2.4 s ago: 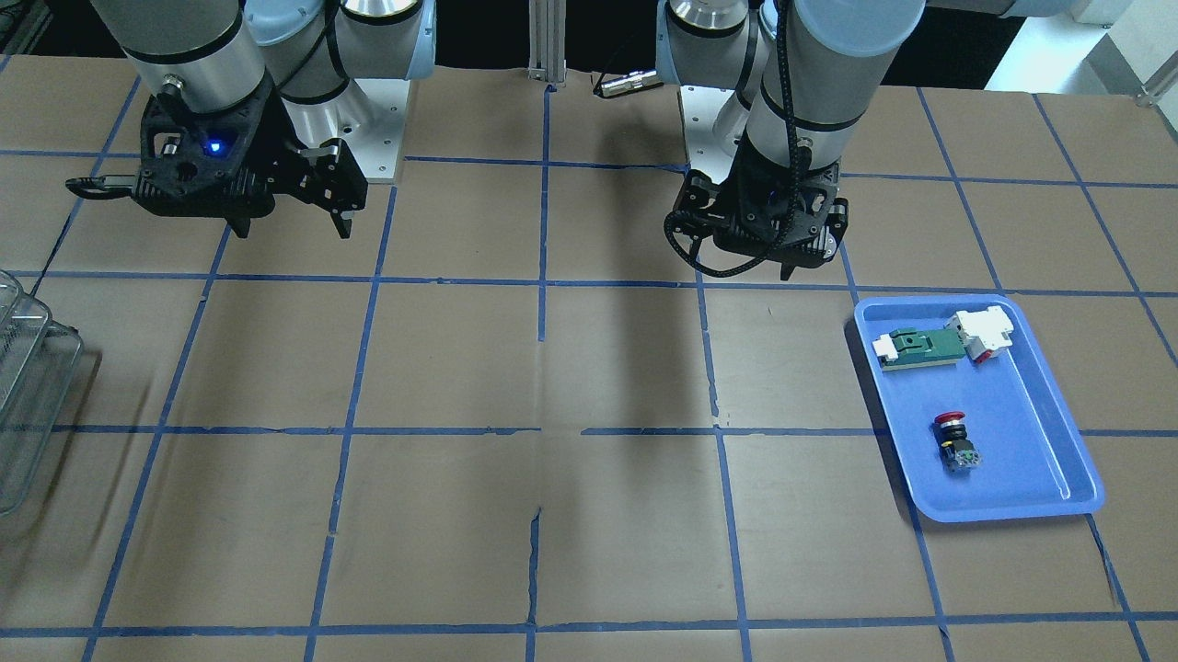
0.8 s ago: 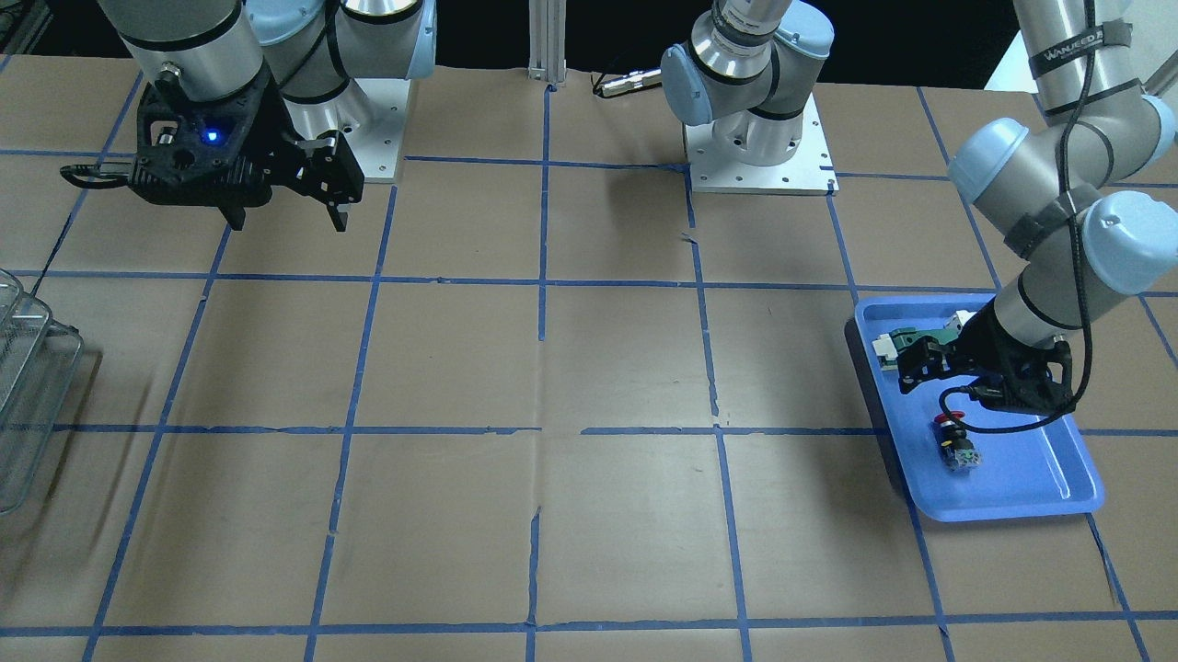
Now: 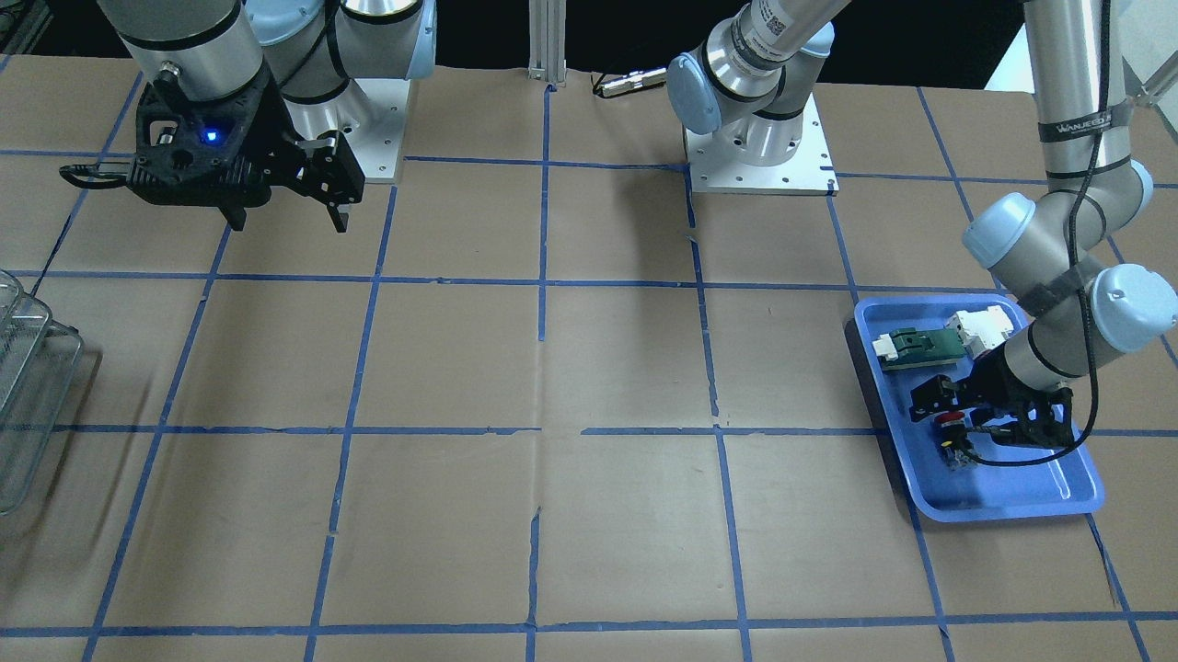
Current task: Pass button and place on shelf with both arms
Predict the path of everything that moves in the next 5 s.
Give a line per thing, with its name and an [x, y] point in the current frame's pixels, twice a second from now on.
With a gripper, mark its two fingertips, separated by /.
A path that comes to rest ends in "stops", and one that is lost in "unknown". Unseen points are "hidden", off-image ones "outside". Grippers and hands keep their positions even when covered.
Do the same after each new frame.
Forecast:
red-capped push button: [955, 441] [949, 444] [942, 447] [897, 444] [711, 425] [563, 354] [422, 272] [350, 222] [329, 199] [329, 199] [328, 187]
robot's left gripper: [967, 420]/[911, 416] [956, 422]/[919, 419] [970, 432]/[942, 426] [916, 435]/[887, 418] [748, 427]/[726, 399] [581, 392]/[574, 357] [441, 319]/[449, 285] [374, 268]/[387, 237] [359, 254]/[374, 224] stops
robot's right gripper: [342, 228]/[246, 227] [347, 228]/[252, 228] [361, 229]/[268, 233] [320, 226]/[222, 251] [332, 175]/[255, 240] [350, 154]/[298, 230] [327, 157]/[301, 236] [305, 147]/[292, 220] [281, 130]/[253, 207] [306, 107]/[271, 187] [320, 113]/[293, 191]

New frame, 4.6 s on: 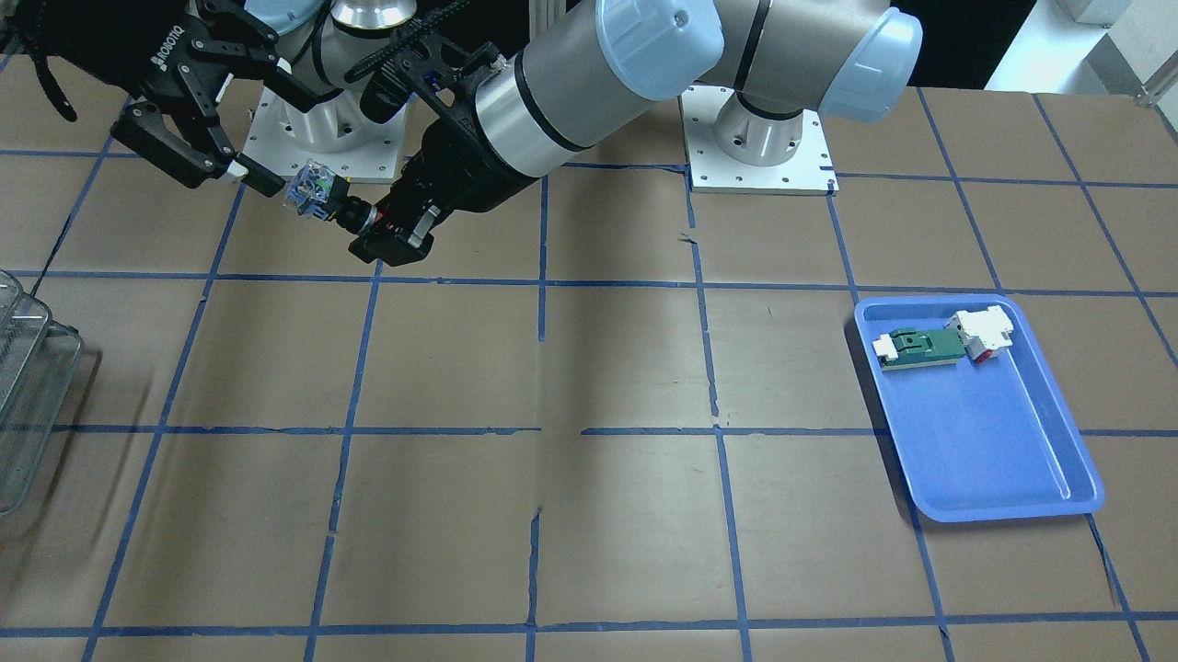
red-capped push button: [329, 199] [328, 184] [328, 174] [328, 168] [332, 163] [282, 201] [221, 249] [160, 296] hidden hidden hidden
robot's left gripper: [358, 252]/[373, 222] [356, 243]/[371, 214] [353, 227]/[369, 198] [354, 224]/[370, 195] [355, 220]/[370, 192] [356, 213]/[373, 180] [396, 234]/[421, 169] [591, 282]/[571, 213] [752, 300]/[686, 241] [805, 291]/[715, 254] [802, 262]/[708, 249]
robot's right gripper: [312, 107]/[279, 187] [320, 115]/[293, 192] [318, 119]/[292, 195] [319, 110]/[293, 182] [322, 129]/[306, 174] [319, 141]/[309, 172] [312, 145]/[300, 177] [189, 238]/[168, 270] outside outside outside

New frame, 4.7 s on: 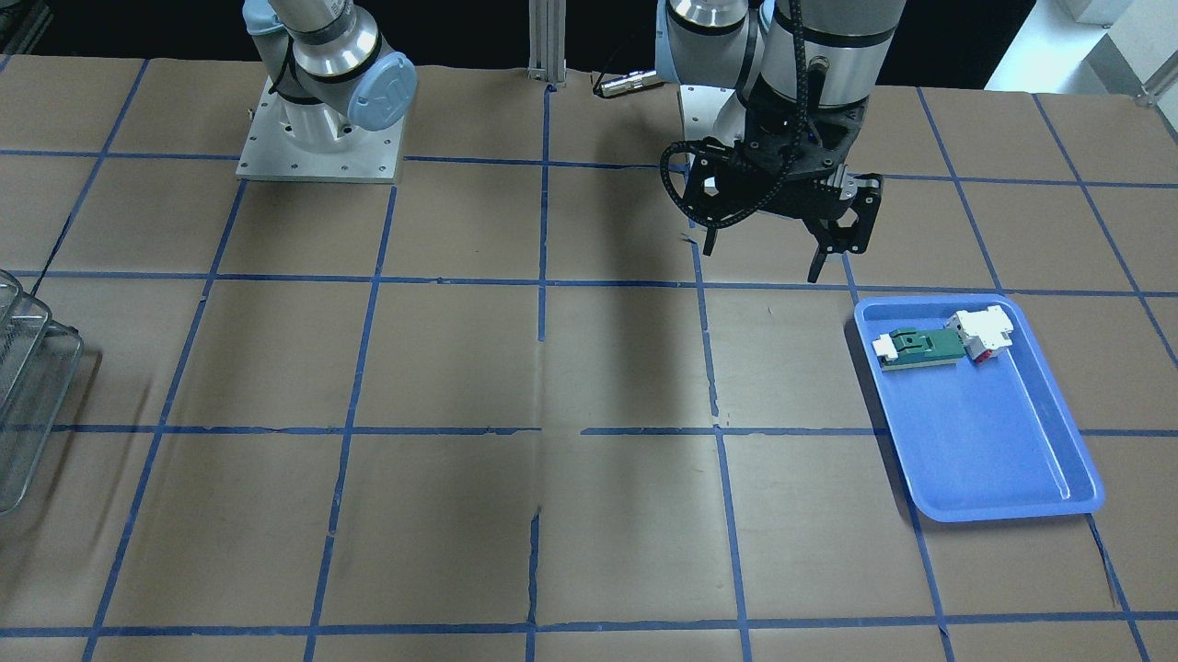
robot's left gripper: [805, 279]/[712, 254] [798, 248]/[705, 240] stops
robot's right gripper: outside outside outside outside outside [65, 265]/outside [286, 252]/[194, 302] [288, 261]/[176, 284] [290, 253]/[182, 253] [291, 251]/[186, 245] [312, 250]/[210, 247]

